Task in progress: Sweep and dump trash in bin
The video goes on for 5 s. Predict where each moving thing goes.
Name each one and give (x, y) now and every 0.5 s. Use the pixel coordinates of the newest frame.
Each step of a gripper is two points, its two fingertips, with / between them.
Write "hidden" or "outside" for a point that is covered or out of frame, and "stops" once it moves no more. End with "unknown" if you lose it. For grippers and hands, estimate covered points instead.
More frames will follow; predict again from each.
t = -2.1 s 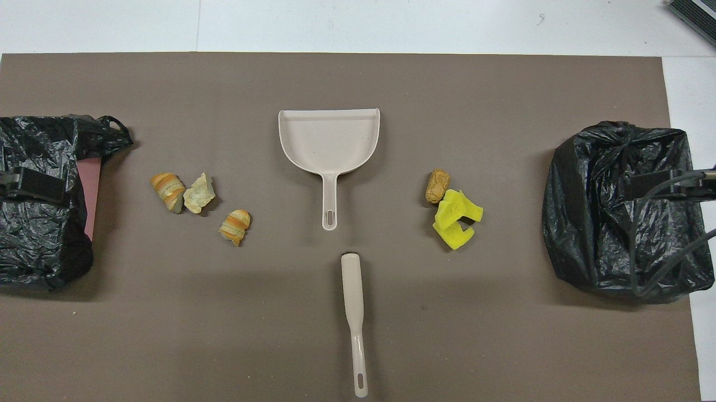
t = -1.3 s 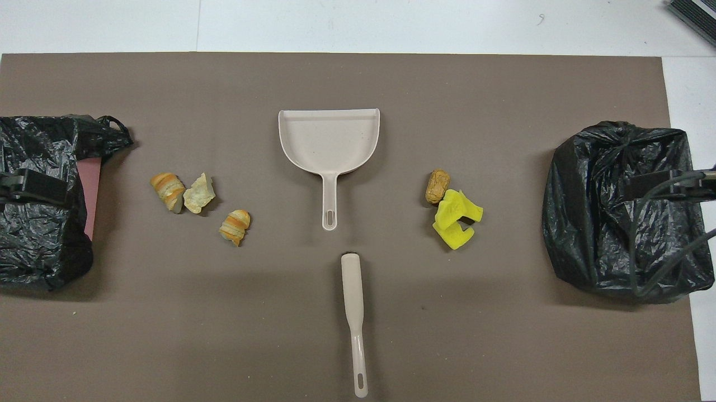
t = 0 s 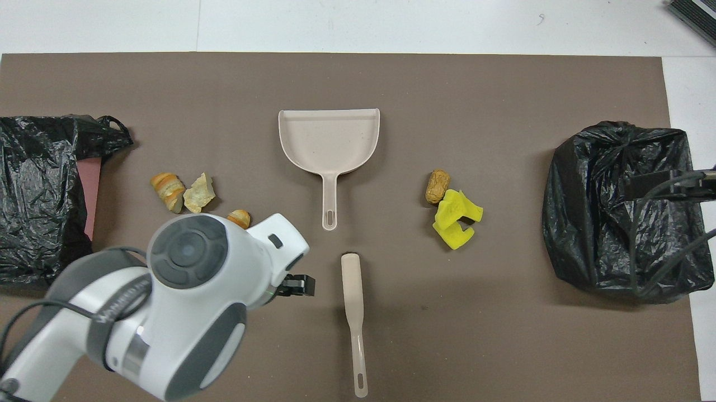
beige hand brush: (354, 319) (354, 319) (354, 319) (354, 319) (356, 319) (351, 319) (307, 307) (214, 265) (154, 226) (142, 220) (129, 214)
robot's left gripper: (298, 286)/(249, 284) (362, 335)/(317, 332) (379, 349)/(335, 346) (378, 351)/(340, 349) (376, 350)/(341, 348) (363, 347)/(352, 347) (319, 341)/(306, 341) (218, 297)/(205, 298) (157, 259)/(144, 260) (148, 256)/(136, 257) (130, 247)/(118, 247)
robot's right gripper: (693, 194)/(630, 192) (694, 194)/(631, 192) (693, 195)/(630, 193) (693, 195)/(630, 193) (692, 195)/(629, 194) (693, 195)/(630, 194) (693, 195)/(630, 194) (693, 195)/(630, 194) (693, 195)/(630, 194) (657, 195)/(595, 198) (483, 185)/(430, 185)

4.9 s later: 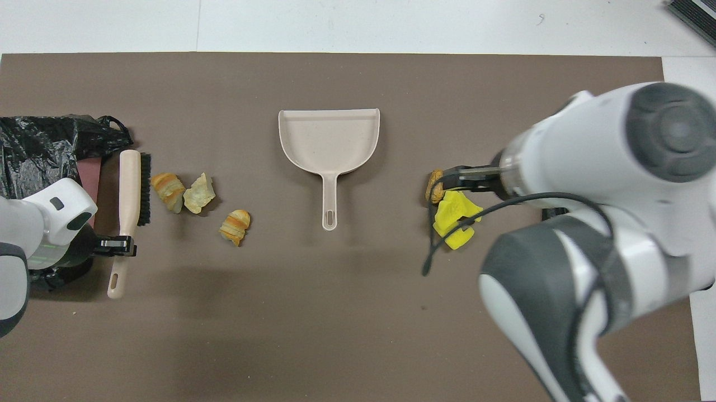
beige dustpan: (329, 154) (329, 154) (329, 154) (329, 154) (333, 140) (331, 180) (326, 231) (324, 244) (325, 243) (336, 233) (397, 186)
beige hand brush: (130, 216) (124, 206) (129, 207) (150, 211) (167, 216) (184, 224) (203, 233) (246, 249) (286, 264) (241, 230) (212, 226)
striped croissant piece: (168, 191) (168, 191) (171, 193) (178, 197) (189, 202) (207, 208) (226, 214) (267, 230) (310, 243) (320, 227) (383, 178)
pale bread piece: (199, 193) (199, 193) (200, 194) (204, 197) (213, 200) (230, 202) (249, 206) (292, 225) (332, 237) (344, 228) (410, 184)
striped croissant piece: (235, 227) (235, 227) (235, 227) (235, 227) (236, 227) (243, 231) (251, 236) (284, 260) (320, 271) (329, 260) (388, 218)
robot's left gripper: (132, 250)/(120, 250) (125, 237)/(113, 237) (122, 238)/(110, 238) (149, 241)/(137, 241) (171, 245)/(159, 245) (187, 254)/(175, 254) (206, 261)/(195, 261) (247, 274)/(236, 274) (296, 294)/(285, 295) (251, 262)/(239, 264) (222, 260)/(210, 262)
robot's right gripper: (514, 183)/(459, 184) (379, 193)/(334, 190) (355, 202)/(314, 200) (345, 205)/(318, 205) (354, 189)/(340, 193) (395, 205)/(387, 218) (391, 237)/(389, 252) (386, 247)/(384, 261) (387, 247)/(385, 261) (396, 240)/(393, 254) (475, 205)/(470, 221)

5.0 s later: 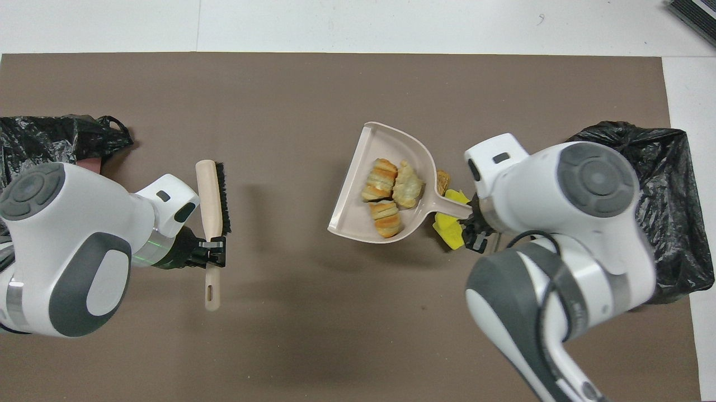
beige dustpan: (394, 186) (543, 176) (661, 211) (691, 240) (696, 237) (701, 230) (679, 220) (608, 188) (560, 165) (555, 160) (505, 147)
beige hand brush: (211, 226) (264, 272) (317, 319) (328, 333) stops
striped croissant piece: (380, 179) (520, 171) (635, 207) (655, 241) (641, 243) (641, 234) (641, 234) (641, 234) (641, 234) (641, 234) hidden
pale bread piece: (407, 185) (551, 175) (668, 206) (685, 231) (648, 241) (622, 251) (622, 251) (622, 251) (622, 251) (622, 251) hidden
striped croissant piece: (385, 219) (527, 212) (650, 243) (692, 267) (680, 270) (659, 271) (659, 271) (659, 271) (659, 271) (659, 271) hidden
robot's left gripper: (222, 260)/(210, 262) (276, 302)/(263, 303) (335, 357)/(323, 359) (340, 358)/(317, 361) (317, 298)/(274, 306) (241, 247)/(196, 254) (152, 207)/(104, 212) (84, 195)/(29, 196) (64, 190)/(2, 189) stops
robot's right gripper: (472, 206)/(467, 222) (640, 194)/(634, 210) outside outside outside outside outside (696, 218)/(683, 236) (696, 218)/(683, 236) (656, 219)/(641, 235) (565, 199)/(549, 210)

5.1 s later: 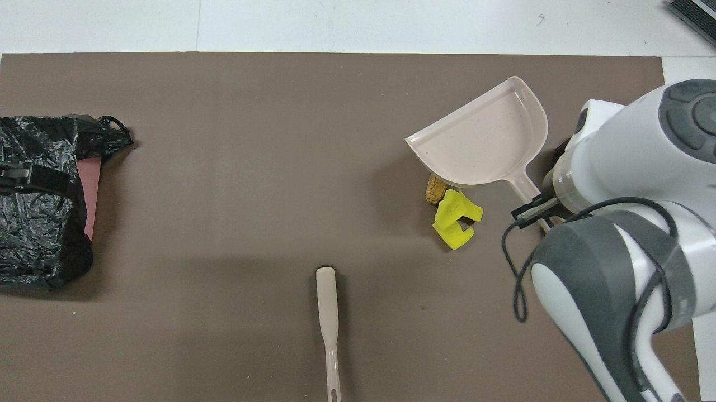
beige dustpan: (488, 143) (376, 152) (319, 151) (314, 152) (314, 154) (314, 154) (314, 154) (314, 154) (314, 154) (314, 152) (312, 160)
beige hand brush: (330, 334) (330, 334) (330, 334) (330, 334) (330, 334) (330, 334) (330, 334) (330, 334) (328, 332) (358, 310) (422, 272)
robot's left gripper: (68, 190)/(7, 188) (69, 190)/(8, 188) (69, 191)/(8, 188) (70, 190)/(9, 188) (106, 184)/(49, 180) (205, 174)/(154, 173) (298, 182)/(254, 187) (323, 191)/(281, 196) (333, 200)/(295, 203) (322, 202)/(309, 203) (306, 204)/(292, 202)
robot's right gripper: (542, 205)/(526, 213) (393, 215)/(377, 216) (328, 206)/(314, 207) (329, 202)/(309, 203) (355, 228)/(308, 233) (360, 324)/(313, 333) (356, 357)/(313, 366) (348, 368)/(316, 375) (339, 368)/(327, 371) (363, 353)/(351, 355) (426, 304)/(413, 305)

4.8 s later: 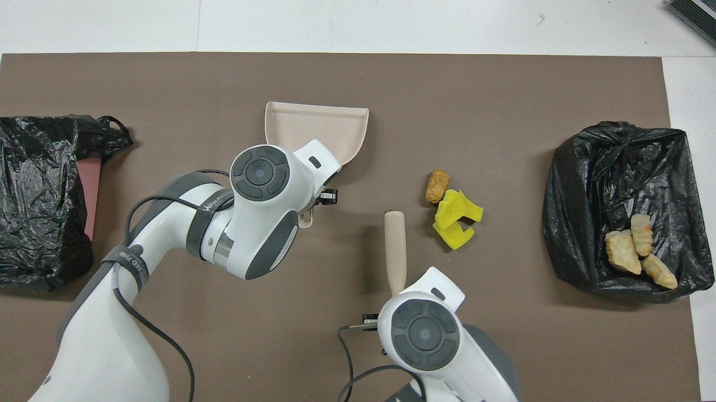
beige dustpan: (314, 150) (306, 183) (311, 224) (331, 253) (339, 251) (346, 248) (347, 246) (347, 246) (345, 240) (332, 224) (298, 207)
beige hand brush: (398, 283) (475, 250) (513, 232) (477, 241) (433, 247) (417, 237) (480, 191) (464, 201) (405, 246) (405, 254) (418, 252)
brown nugget: (437, 185) (437, 185) (437, 185) (435, 183) (432, 179) (435, 177) (435, 176) (423, 185) (368, 217) (340, 216) (309, 198)
yellow-green sponge piece: (450, 208) (450, 208) (450, 208) (425, 210) (372, 223) (334, 246) (327, 248) (327, 248) (324, 245) (311, 232) (279, 217)
yellow-green sponge piece: (470, 209) (470, 209) (469, 209) (444, 212) (392, 225) (356, 243) (349, 245) (349, 245) (347, 243) (334, 236) (303, 220)
yellow-green sponge piece: (454, 234) (454, 234) (454, 234) (434, 240) (399, 251) (386, 260) (384, 260) (384, 260) (376, 261) (353, 254) (326, 234)
robot's left gripper: (317, 199)/(303, 198) (282, 228)/(268, 223) (269, 281)/(258, 272) (281, 303)/(272, 292) (284, 292)/(277, 280) (288, 284)/(282, 271) (289, 281)/(283, 269) (289, 281)/(283, 268) (289, 279)/(283, 267) (278, 258)/(272, 245) (233, 240)/(228, 227)
robot's right gripper: (403, 320)/(390, 320) (491, 275)/(478, 276) (547, 259)/(534, 262) (500, 274)/(489, 279) (430, 291)/(420, 296) (416, 290)/(406, 295) (515, 225)/(503, 230) (493, 222)/(483, 228) (416, 290)/(406, 295) (427, 286)/(416, 290) (446, 288)/(432, 289)

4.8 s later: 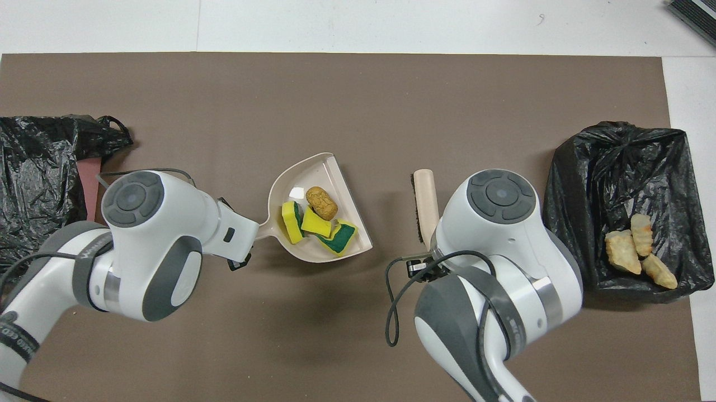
beige dustpan: (311, 211) (269, 197) (181, 181) (79, 188) (29, 198) (4, 203) hidden hidden (2, 210) (82, 163) (173, 146)
beige hand brush: (430, 238) (394, 284) (375, 311) (373, 320) stops
brown nugget: (321, 203) (283, 188) (198, 172) (99, 181) (32, 189) (1, 190) (11, 186) (24, 186) (25, 186) (25, 186) hidden
yellow-green sponge piece: (292, 221) (250, 208) (160, 192) (59, 197) hidden hidden hidden (1, 173) hidden hidden hidden
yellow-green sponge piece: (315, 224) (276, 209) (187, 196) (85, 205) hidden hidden hidden (2, 208) hidden hidden hidden
yellow-green sponge piece: (338, 238) (300, 226) (211, 215) (111, 227) (39, 231) (3, 233) hidden (6, 237) (6, 237) (6, 237) hidden
robot's left gripper: (250, 246)/(245, 233) (197, 231)/(193, 217) (102, 216)/(99, 201) outside outside outside outside outside outside outside (151, 213)/(133, 207)
robot's right gripper: (443, 277)/(430, 278) (407, 329)/(393, 331) (386, 347)/(374, 348) (387, 351)/(366, 354) (395, 310)/(351, 312) (451, 233)/(404, 231) (554, 184)/(503, 177) (677, 177)/(615, 173) (711, 200)/(643, 195) (711, 198)/(643, 196) outside/(649, 201)

